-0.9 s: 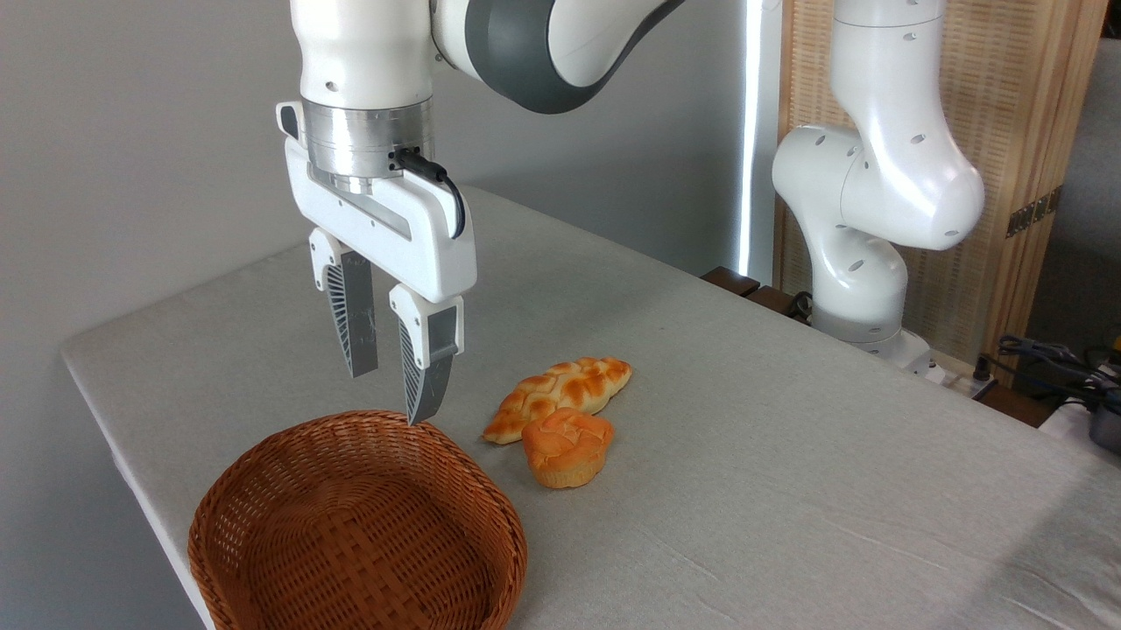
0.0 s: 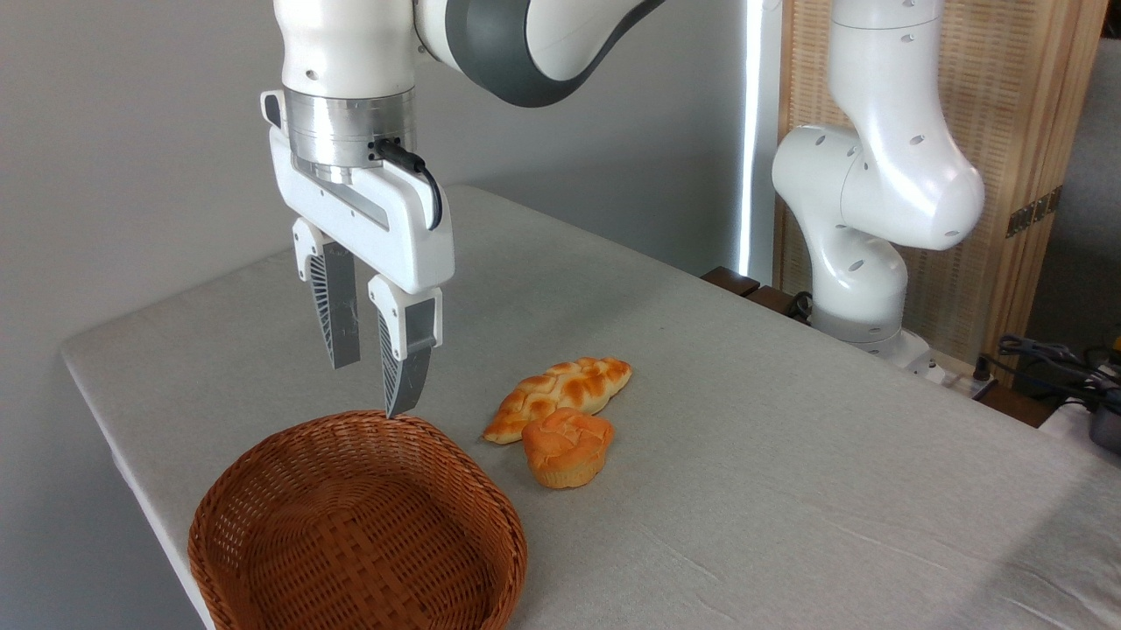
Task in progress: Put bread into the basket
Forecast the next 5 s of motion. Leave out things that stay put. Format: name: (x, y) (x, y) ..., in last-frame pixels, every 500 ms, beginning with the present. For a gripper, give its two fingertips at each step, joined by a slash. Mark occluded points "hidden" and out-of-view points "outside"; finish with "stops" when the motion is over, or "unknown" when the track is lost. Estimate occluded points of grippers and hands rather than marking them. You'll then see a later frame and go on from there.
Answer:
round orange bread roll: (567, 448) (567, 448) (567, 448) (567, 448) (567, 448) (567, 448) (567, 448) (562, 450) (557, 446) (551, 442) (533, 424)
robot gripper: (345, 364)/(399, 415) (343, 364)/(399, 413) (343, 364)/(399, 413) (358, 368)/(414, 416) (429, 386)/(487, 432) (501, 404)/(560, 448) (526, 413)/(578, 460) (538, 423)/(590, 471) (536, 424)/(582, 466) (535, 425)/(574, 462) (521, 410)/(554, 443)

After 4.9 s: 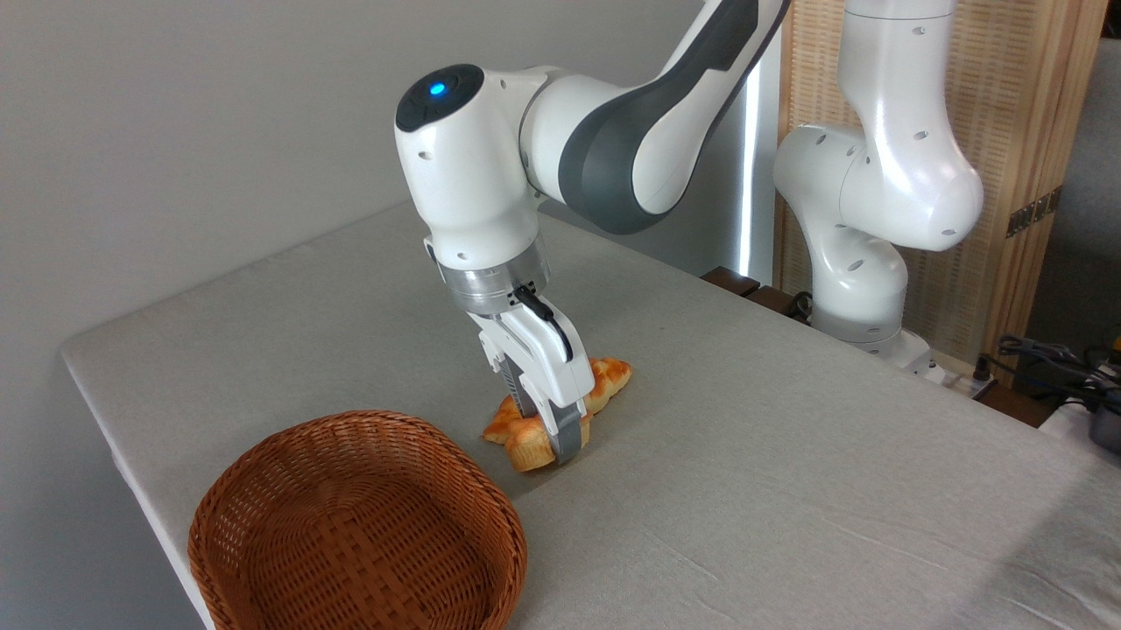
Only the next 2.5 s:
round orange bread roll: (546, 439) (478, 364) (394, 422) (357, 443) (364, 500) (364, 502)
robot gripper: (534, 425)/(567, 459) (469, 350)/(501, 383) (385, 408)/(415, 445) (350, 432)/(377, 469) (345, 422)/(382, 478) (305, 389)/(350, 450)

